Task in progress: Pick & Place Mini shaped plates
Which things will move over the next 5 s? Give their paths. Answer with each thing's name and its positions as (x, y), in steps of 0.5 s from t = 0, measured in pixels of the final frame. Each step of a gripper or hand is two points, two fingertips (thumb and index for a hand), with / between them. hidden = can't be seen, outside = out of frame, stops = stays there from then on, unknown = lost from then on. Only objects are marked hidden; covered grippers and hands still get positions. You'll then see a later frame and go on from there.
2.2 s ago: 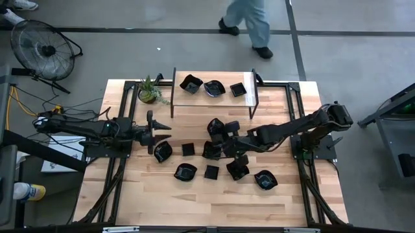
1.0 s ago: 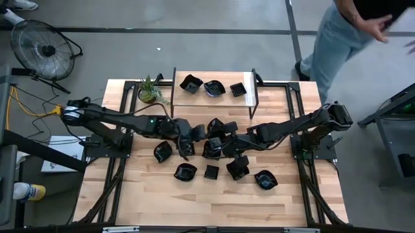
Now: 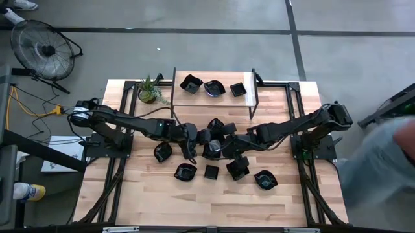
black wavy square dish: (213, 144) (213, 144) (213, 143) (213, 142) (213, 137) (206, 118) (194, 93) (191, 79) (192, 78) (192, 81) (192, 82)
robot's left gripper: (210, 140)/(207, 141) (211, 140)/(207, 141) (209, 140)/(208, 140) (208, 140)/(208, 140) (208, 137)/(208, 137) (200, 120)/(200, 120) (185, 93)/(185, 93) (182, 83)/(182, 84) stops
robot's right gripper: (223, 149)/(223, 148) (223, 149)/(223, 148) (223, 149)/(223, 148) (223, 150)/(222, 147) (221, 146)/(219, 137) (230, 130)/(232, 121) (233, 131)/(234, 122) stops

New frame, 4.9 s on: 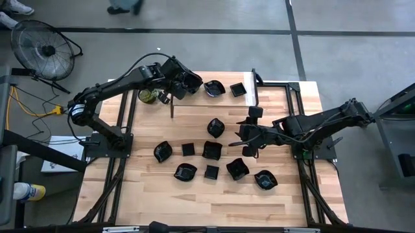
robot's left gripper: (182, 86)/(182, 86) (182, 85)/(181, 86) (182, 83)/(180, 85) (179, 91)/(177, 93) (177, 116)/(175, 119) (167, 137)/(166, 139) (159, 137)/(159, 140) (158, 141)/(159, 143) (156, 141)/(158, 146) (154, 142)/(158, 148) (156, 145)/(160, 150)
robot's right gripper: (235, 132)/(236, 124) (235, 132)/(236, 124) (235, 132)/(237, 124) (236, 130)/(238, 122) (242, 121)/(245, 114) (246, 121)/(249, 114) (245, 124)/(248, 116) (246, 128)/(249, 121) (247, 129)/(250, 122) (246, 132)/(249, 125) (243, 133)/(246, 127)

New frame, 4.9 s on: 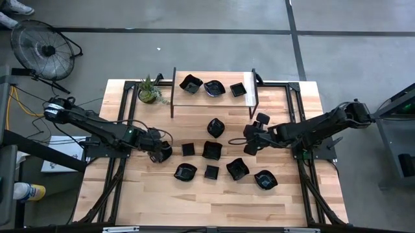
black leaf-shaped dish: (163, 151) (163, 151) (163, 151) (163, 151) (167, 153) (172, 146) (175, 142) (177, 123) (180, 113) stops
robot's left gripper: (154, 144)/(157, 149) (156, 145)/(160, 150) (158, 145)/(162, 149) (159, 146)/(160, 147) (164, 146)/(164, 146) (170, 138)/(170, 138) (172, 135)/(172, 135) (169, 118)/(169, 118) (173, 110)/(173, 110) stops
robot's right gripper: (244, 134)/(246, 127) (242, 134)/(245, 127) (242, 134)/(245, 127) (242, 134)/(245, 127) (242, 134)/(245, 128) (242, 136)/(245, 130) (235, 142)/(237, 134) (219, 141)/(221, 133) (206, 131)/(209, 123) (193, 121)/(196, 113) (189, 117)/(193, 110)

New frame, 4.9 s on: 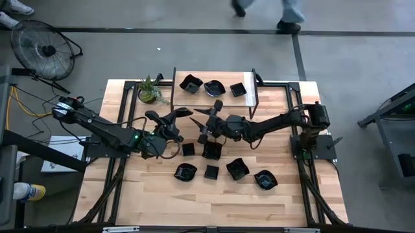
black leaf-shaped dish: (182, 113) (182, 113) (182, 113) (183, 115) (184, 118) (193, 110) (212, 90) (220, 81) (218, 81) (217, 83) (217, 84)
human hand: outside outside outside outside outside outside outside outside (261, 219)/(265, 213) (254, 213)/(257, 206) (246, 206)/(248, 199)
robot's left gripper: (176, 110)/(176, 110) (176, 110)/(176, 110) (176, 110)/(176, 110) (177, 111)/(177, 111) (181, 113)/(182, 115) (179, 114)/(181, 119) (170, 123)/(172, 128) (169, 124)/(171, 129) stops
robot's right gripper: (190, 117)/(193, 110) (189, 115)/(192, 108) (190, 115)/(191, 111) (191, 113)/(191, 113) (191, 114)/(191, 113) (196, 107)/(196, 107) (222, 80)/(222, 80) (225, 71)/(225, 71) (217, 73)/(217, 73) (215, 75)/(215, 75) (215, 76)/(215, 76)

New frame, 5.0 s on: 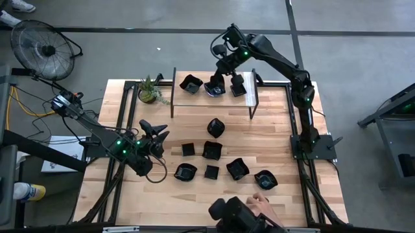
human hand: (246, 206)/(248, 199) (246, 207)/(249, 199) (246, 207)/(249, 199) (246, 208)/(250, 199) (254, 213)/(257, 206) outside outside outside outside outside outside
robot's right gripper: (215, 76)/(215, 76) (214, 78)/(214, 78) (214, 76)/(214, 76) (215, 77)/(214, 74) (221, 70)/(220, 65) (227, 97)/(226, 92) (233, 134)/(231, 130) (228, 134)/(225, 131) (221, 137)/(218, 134) stops

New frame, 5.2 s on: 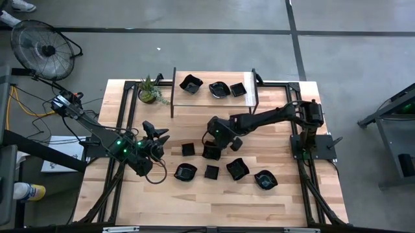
black leaf-shaped dish: (216, 127) (216, 127) (216, 127) (215, 127) (214, 128) (212, 132) (210, 136) (209, 123) (214, 105) (218, 92) (221, 87)
robot's right gripper: (219, 139)/(216, 135) (219, 137)/(216, 134) (219, 136)/(216, 133) (217, 135)/(216, 134) (216, 137)/(216, 137) (214, 136)/(214, 136) (213, 146)/(213, 146) (213, 133)/(213, 133) (212, 110)/(212, 110) (215, 95)/(215, 95) (212, 88)/(212, 88)

